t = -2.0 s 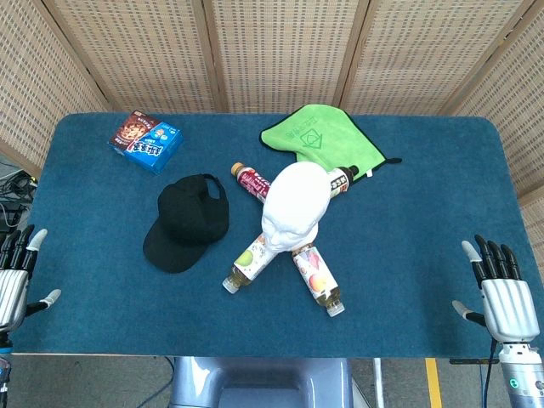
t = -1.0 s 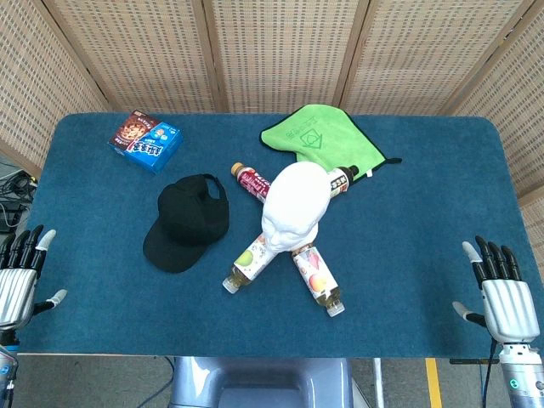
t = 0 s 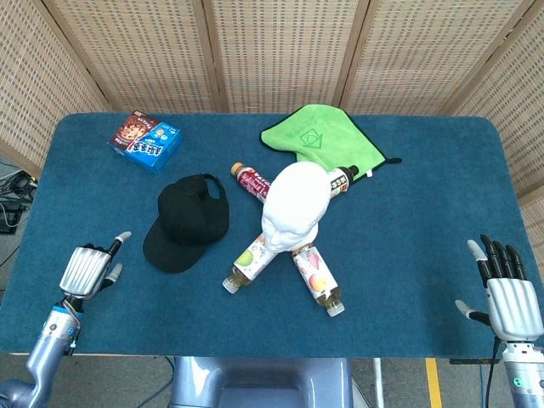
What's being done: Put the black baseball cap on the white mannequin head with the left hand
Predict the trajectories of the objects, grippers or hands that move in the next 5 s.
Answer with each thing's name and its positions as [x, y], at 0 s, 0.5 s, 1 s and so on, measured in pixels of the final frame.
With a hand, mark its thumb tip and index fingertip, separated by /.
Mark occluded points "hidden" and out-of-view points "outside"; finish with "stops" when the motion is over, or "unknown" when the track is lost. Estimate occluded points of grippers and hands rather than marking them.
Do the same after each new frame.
black baseball cap: [187, 222] [187, 222] [187, 222] [188, 221] [193, 219] [197, 217] [198, 217] [199, 216] [199, 214] [197, 209] [186, 196]
left robot hand: [120, 265]/[130, 233] [133, 269]/[145, 233] [144, 267]/[158, 236] [151, 261]/[161, 238] [159, 258]/[169, 236] [163, 256]/[173, 235] [166, 253]/[176, 234] [169, 252]/[177, 234] [170, 246]/[176, 230] [168, 238]/[173, 224] [157, 223]/[160, 211]

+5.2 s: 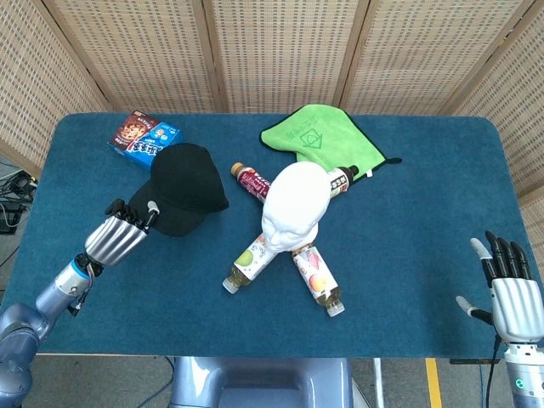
black baseball cap: [179, 190] [184, 165] [222, 136] [280, 149] [300, 168] [298, 178] [300, 178] [302, 180] [304, 189] [304, 189] [301, 193]
left robot hand: [150, 215]/[152, 203] [150, 191]/[151, 179] [178, 167]/[181, 153] [238, 180]/[243, 165] [263, 196]/[268, 183] [261, 204]/[265, 192] [262, 204]/[267, 191] [265, 204]/[270, 192] [267, 213]/[273, 200] [263, 212]/[268, 200] [257, 209]/[265, 197]
right robot hand: [457, 298]/[472, 240] [458, 297]/[474, 239] [459, 298]/[476, 239] [467, 295]/[488, 236] [471, 294]/[494, 235] stops

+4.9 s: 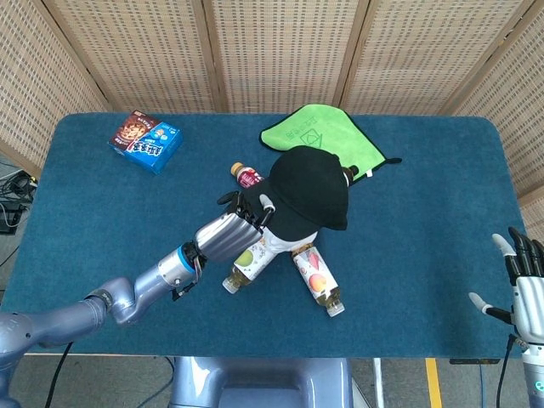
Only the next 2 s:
left robot hand: [258, 208]/[263, 196] [255, 212]/[275, 197] [244, 218]/[279, 197] [226, 217]/[263, 192] [173, 216]/[202, 180]

